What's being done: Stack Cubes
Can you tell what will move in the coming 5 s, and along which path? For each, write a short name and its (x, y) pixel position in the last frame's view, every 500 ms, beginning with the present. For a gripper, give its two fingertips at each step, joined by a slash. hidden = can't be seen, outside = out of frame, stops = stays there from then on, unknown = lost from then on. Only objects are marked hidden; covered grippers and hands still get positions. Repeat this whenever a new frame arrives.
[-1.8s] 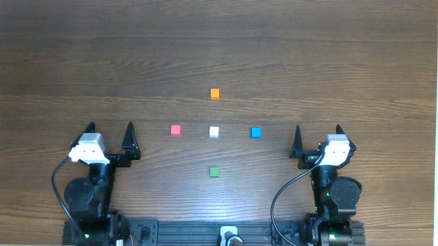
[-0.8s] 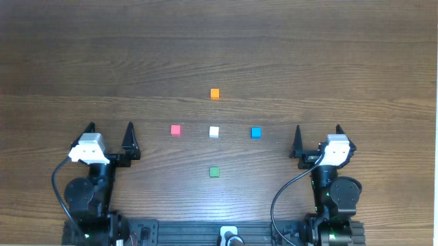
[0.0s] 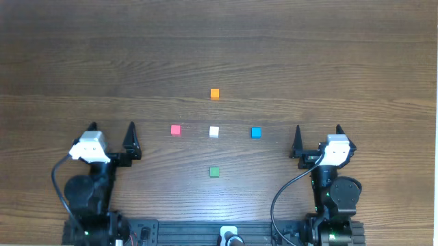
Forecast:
robot's left gripper: (99, 123)/(133, 123) (149, 103)/(179, 106) (163, 126)/(193, 125) (159, 129)/(189, 127) (165, 128)/(193, 128) (170, 129)/(183, 129) (174, 128)/(180, 128) (196, 109)/(203, 109) (212, 120)/(218, 120) (213, 124)/(220, 124) (214, 126)/(221, 126)

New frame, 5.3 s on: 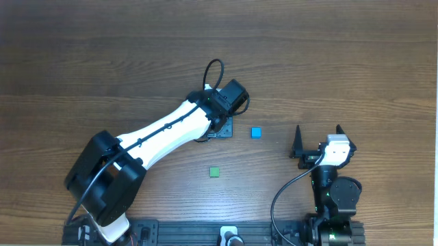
robot's left gripper: (213, 127)/(220, 127) (213, 128)/(219, 128) (214, 127)/(220, 127) (214, 127)/(220, 127) (214, 126)/(220, 126) (211, 126)/(221, 126) (203, 120)/(231, 119) (204, 78)/(230, 74) (205, 88)/(228, 86) (209, 90)/(229, 88) (212, 91)/(225, 90)

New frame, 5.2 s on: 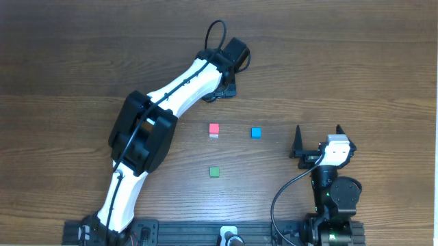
robot's left gripper: (213, 91)/(224, 90) (215, 91)/(222, 90) (214, 91)/(220, 91) (217, 113)/(224, 113) (213, 120)/(220, 119) (214, 120)/(220, 120) (213, 122)/(220, 121) (211, 122)/(221, 121) (202, 118)/(233, 114) (138, 71)/(168, 52) (75, 79)/(110, 63)

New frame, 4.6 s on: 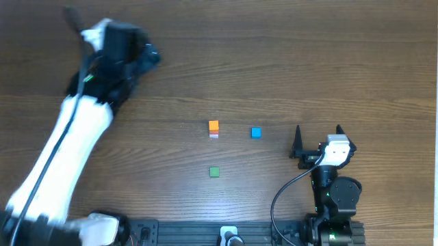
robot's left gripper: (119, 66)/(149, 44) (72, 95)/(108, 81) (90, 123)/(125, 118) (97, 124)/(133, 123) stops
robot's right gripper: (299, 127)/(336, 127) (299, 127)/(336, 127) (299, 127)/(336, 127) (299, 127)/(336, 127) (299, 127)/(336, 127) (299, 127)/(336, 127) (301, 121)/(338, 122) (289, 112)/(324, 115) (227, 139)/(260, 134) (206, 168)/(239, 163) (197, 176)/(230, 173)

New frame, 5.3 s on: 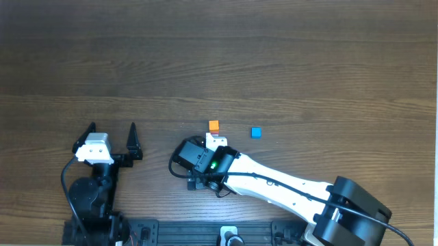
robot's right gripper: (197, 178)/(229, 176) (200, 180)/(231, 178) (201, 178)/(229, 176) (207, 174)/(225, 173) (210, 173)/(221, 173) (213, 173)/(219, 173) (219, 173)/(223, 173) (216, 130)/(221, 130) (215, 123)/(220, 122) (213, 124)/(217, 124) (210, 123)/(215, 122)

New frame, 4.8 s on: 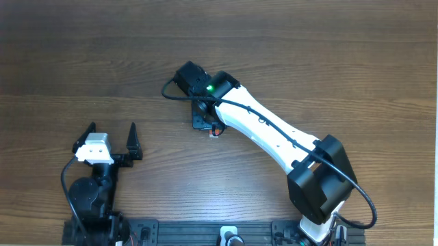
robot's right gripper: (210, 122)/(215, 122) (210, 124)/(215, 123) (211, 124)/(216, 124) (211, 124)/(215, 124) (209, 125)/(218, 124) (197, 125)/(229, 124) (216, 95)/(252, 95) (247, 112)/(279, 114) (244, 128)/(274, 129) (246, 134)/(267, 134) (253, 134)/(260, 134)

